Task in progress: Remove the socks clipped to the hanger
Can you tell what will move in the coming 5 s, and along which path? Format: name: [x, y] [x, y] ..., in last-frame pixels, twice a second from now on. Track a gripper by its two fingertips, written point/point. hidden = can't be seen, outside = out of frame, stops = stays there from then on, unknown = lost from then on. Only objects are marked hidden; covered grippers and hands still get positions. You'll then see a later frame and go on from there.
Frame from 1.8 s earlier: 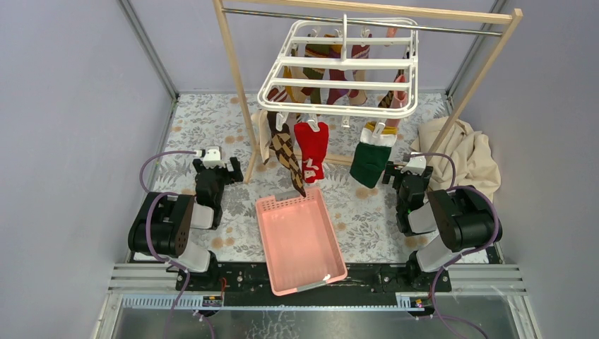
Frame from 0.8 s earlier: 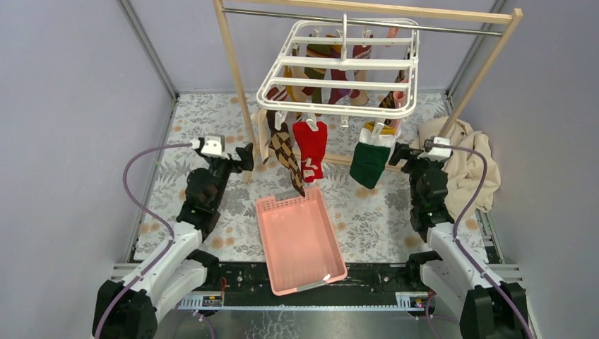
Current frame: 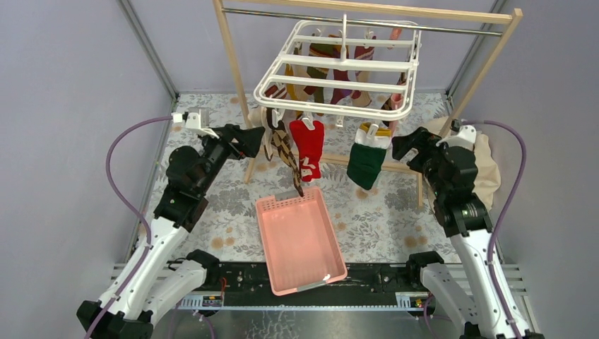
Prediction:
green sock with white and yellow cuff: [368, 156] [365, 157] [362, 158] [363, 156] [364, 148] [354, 131] [341, 121] [344, 120] stops
red sock with white pattern: [308, 149] [306, 147] [303, 145] [305, 143] [306, 137] [296, 126] [285, 121] [289, 121] stops
brown argyle sock: [284, 151] [281, 149] [279, 147] [281, 146] [283, 140] [273, 130] [261, 125] [265, 126] stops
white clip hanger: [340, 69] [340, 70] [340, 70] [341, 68] [340, 61] [324, 49] [307, 41] stops
wooden rack: [367, 99] [367, 99] [367, 99] [366, 97] [357, 93] [335, 85] [318, 80] stops
robot's left gripper: [242, 126]/[265, 128] [228, 130]/[252, 122] [231, 115]/[256, 108] [242, 108]/[257, 105] [238, 106]/[247, 104] [225, 97]/[234, 95] [215, 88]/[231, 84] [199, 80]/[225, 71] [202, 109]/[227, 97] [218, 138]/[240, 126] [231, 154]/[251, 143]
robot's right gripper: [395, 138]/[419, 148] [420, 138]/[445, 153] [441, 125]/[464, 141] [437, 119]/[449, 129] [431, 108]/[442, 115] [410, 93]/[420, 98] [398, 94]/[408, 99] [394, 115]/[416, 124] [386, 157]/[409, 165] [344, 197]/[366, 193] [316, 203]/[334, 189]

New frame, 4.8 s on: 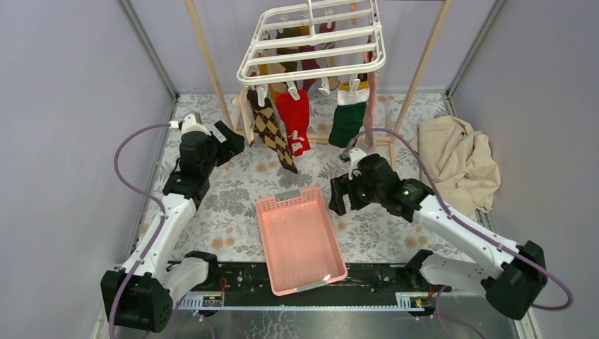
green sock with white and yellow cuff: [349, 115] [346, 122] [333, 122] [338, 124] [331, 125] [331, 126] [331, 126] [347, 121] [341, 122] [346, 121] [339, 121]
red sock with white pattern: [295, 121] [287, 122] [282, 121] [279, 117] [273, 116] [276, 117] [279, 118] [287, 120] stops
brown argyle sock: [271, 129] [264, 125] [257, 123] [255, 121] [250, 118] [253, 120] [256, 122] [263, 125] stops
pink plastic basket: [300, 241] [300, 241] [300, 241] [297, 242] [291, 241] [300, 221] [310, 202] stops
robot's left gripper: [223, 149]/[244, 137] [236, 172]/[256, 162] [234, 180]/[254, 170] [235, 181]/[255, 171] [237, 179]/[257, 169] [238, 170]/[259, 160] [239, 169]/[261, 159] [243, 164]/[265, 156] [276, 161]/[296, 161] [316, 168]/[338, 175] [313, 147]/[333, 153]
robot's right gripper: [330, 206]/[350, 196] [308, 201]/[324, 185] [294, 199]/[305, 179] [301, 203]/[308, 190] [315, 203]/[319, 198] [340, 197]/[346, 195] [356, 209]/[362, 210] [346, 194]/[369, 197] [339, 162]/[363, 156] [341, 137]/[366, 130] [338, 135]/[351, 128]

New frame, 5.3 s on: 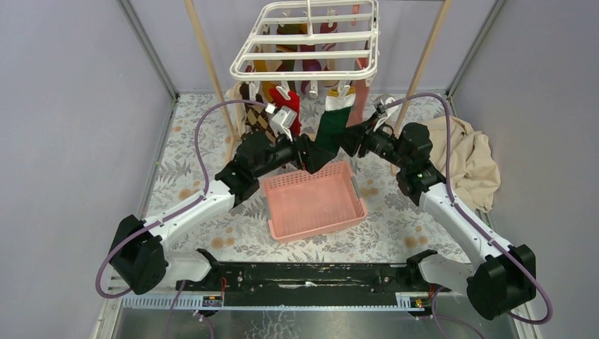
green sock with white and yellow cuff: [333, 122] [330, 128] [328, 129] [324, 134] [316, 137] [316, 139] [318, 143] [320, 145] [321, 146] [319, 152] [315, 171]
red sock with white pattern: [288, 117] [285, 118] [284, 115] [280, 114] [272, 112] stops
brown argyle sock: [259, 124] [259, 124] [255, 120] [253, 120] [249, 116] stops
robot's left gripper: [317, 143]/[334, 153] [327, 148]/[330, 150] [327, 138]/[328, 138] [324, 148]/[324, 148] [315, 153]/[315, 153] [315, 157]/[315, 157] [319, 162]/[319, 162] [321, 164]/[321, 164] [322, 165]/[322, 165] stops
robot's right gripper: [333, 136]/[340, 130] [330, 142]/[337, 136] [339, 134]/[351, 120] [334, 123]/[345, 110] [331, 110]/[341, 97] [324, 101]/[332, 88] [323, 93]/[329, 80] [322, 92]/[328, 81] [320, 94]/[326, 83] stops

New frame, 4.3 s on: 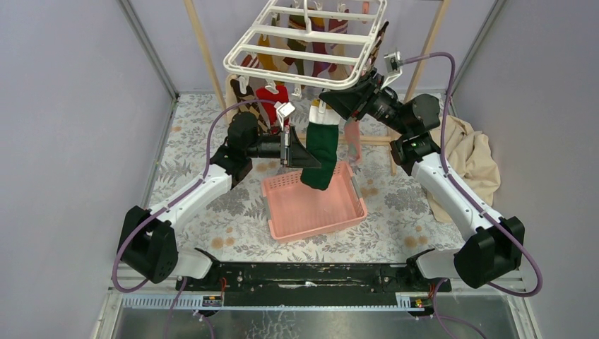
green sock with white and yellow cuff: [321, 146] [316, 165] [312, 183] [310, 200] [315, 208] [320, 207] stops
red sock with white pattern: [274, 113] [275, 113] [277, 111] [279, 110] [280, 112] [285, 111] [285, 116] [286, 116] [282, 120] [285, 123] [296, 130]
brown argyle sock: [250, 118] [249, 117] [250, 116] [252, 117] [254, 117] [257, 118] [260, 122] stops
robot's left gripper: [322, 164]/[322, 164] [322, 166]/[322, 166] [318, 178]/[318, 178] [317, 196]/[318, 196] [331, 201]/[332, 201] [325, 199]/[343, 203] [300, 195]/[321, 201] [279, 191]/[301, 195] [275, 193]/[298, 197] [275, 193]/[298, 196] [277, 174]/[302, 178]
robot's right gripper: [320, 94]/[323, 88] [322, 91]/[323, 88] [322, 112]/[333, 100] [328, 146]/[340, 137] [328, 152]/[341, 144] [328, 155]/[341, 147] [320, 149]/[331, 141] [301, 135]/[313, 127] [289, 132]/[297, 123] [287, 137]/[288, 135] [296, 143]/[297, 142]

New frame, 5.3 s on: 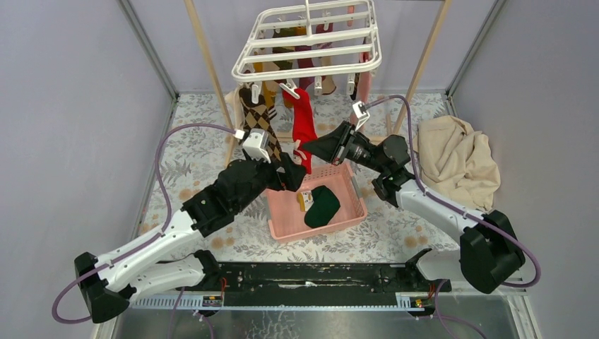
red sock with white pattern: [301, 130] [298, 126] [298, 124] [293, 113] [289, 112] [277, 112] [262, 114] [263, 119] [264, 120] [266, 120] [271, 121]
brown argyle sock: [261, 126] [268, 127] [269, 127] [269, 124] [266, 126] [260, 123] [255, 118] [262, 120] [268, 121] stops
robot's left gripper: [283, 164]/[308, 169] [290, 157]/[315, 163] [289, 148]/[292, 148] [271, 119]/[271, 119] [274, 129]/[275, 129] [258, 133]/[260, 133] [239, 125]/[241, 125] [243, 126]/[245, 126] [246, 126]/[248, 126] stops
robot's right gripper: [302, 144]/[302, 144] [296, 148]/[296, 148] [295, 148]/[295, 148] [295, 151]/[302, 148] [303, 134]/[315, 125] [288, 118]/[299, 106] [272, 103]/[285, 92] [277, 91]/[294, 81] [278, 89]/[296, 80] [282, 82]/[300, 74] [285, 76]/[300, 70]

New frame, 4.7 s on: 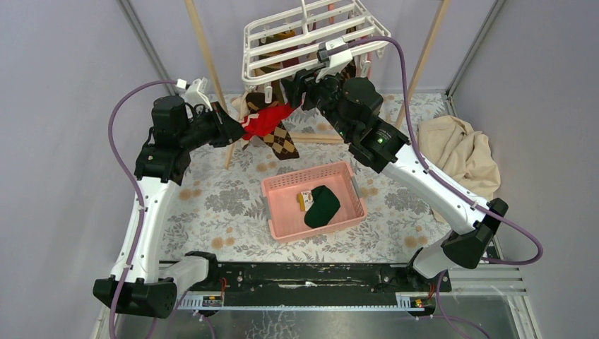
red sock with white pattern: [267, 120] [275, 123] [276, 131] [282, 150] [295, 177] [283, 183] [283, 189] [288, 196] [295, 202] [300, 206] [300, 206]
brown argyle sock: [272, 123] [272, 121] [273, 121] [279, 129] [300, 137] [312, 137] [308, 132] [302, 129] [294, 127] [291, 128] [295, 132]
white clip hanger: [313, 40] [313, 40] [313, 41] [316, 46] [340, 49] [357, 49] [356, 48] [352, 47] stops
robot's left gripper: [248, 128]/[249, 128] [248, 129]/[249, 129] [250, 132]/[251, 132] [266, 148]/[267, 148] [283, 177]/[285, 177] [281, 182]/[284, 182] [287, 188]/[289, 188] [289, 197]/[294, 197] [278, 205]/[297, 203] [274, 203]/[294, 201] [273, 198]/[292, 197]
robot's right gripper: [282, 79]/[302, 71] [289, 74]/[297, 71] [287, 77]/[298, 73] [287, 99]/[317, 88] [312, 138]/[339, 127] [318, 152]/[345, 141] [316, 156]/[342, 145] [315, 156]/[341, 146] [311, 158]/[336, 148] [303, 156]/[325, 144] [297, 158]/[312, 149]

